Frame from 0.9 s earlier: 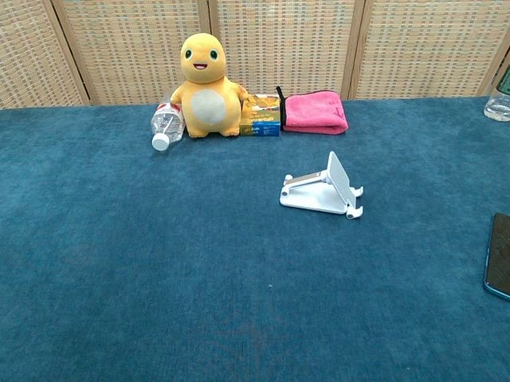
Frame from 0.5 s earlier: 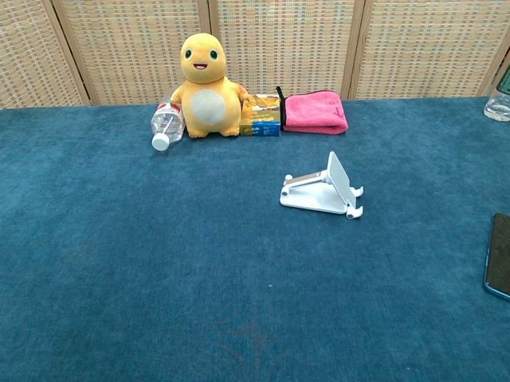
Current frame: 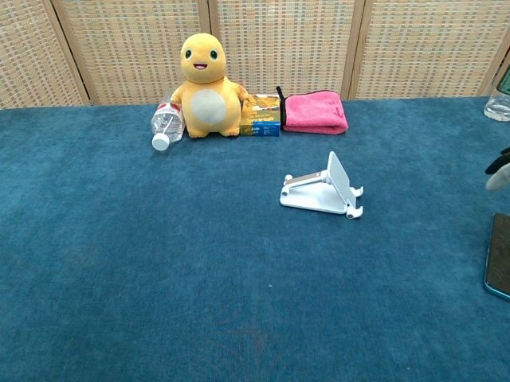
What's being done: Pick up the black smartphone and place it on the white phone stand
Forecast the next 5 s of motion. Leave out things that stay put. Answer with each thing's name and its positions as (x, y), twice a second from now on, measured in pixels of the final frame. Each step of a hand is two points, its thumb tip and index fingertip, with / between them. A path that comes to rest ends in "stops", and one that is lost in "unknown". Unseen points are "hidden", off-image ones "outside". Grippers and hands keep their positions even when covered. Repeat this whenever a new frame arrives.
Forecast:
black smartphone: (500, 257) (500, 257) (500, 257) (504, 267) (506, 268) (506, 268) (506, 268) (506, 268) (507, 263) (507, 242) (496, 179)
five-fingered robot hand: (508, 219)/(488, 187) (508, 242)/(445, 217) (508, 259)/(488, 227) outside outside (508, 279)/(496, 224) (508, 285)/(494, 233) (508, 290)/(503, 239) outside outside (494, 169)/(472, 107)

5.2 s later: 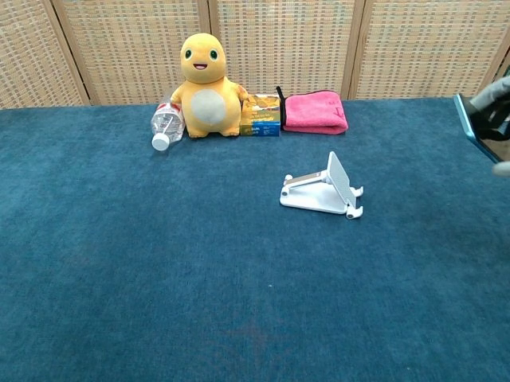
black smartphone: (488, 142) (415, 126) (361, 118) (338, 124) (318, 139) (319, 150) (324, 160) (325, 163) stops
five-fingered robot hand: (494, 169)/(472, 107) (402, 135)/(400, 89) (347, 119)/(354, 85) (323, 127)/(333, 91) (302, 145)/(311, 104) (302, 156)/(311, 116) (309, 167)/(318, 126) (311, 173)/(319, 124) (327, 165)/(336, 92) (411, 126)/(407, 48) (508, 99)/(490, 22)

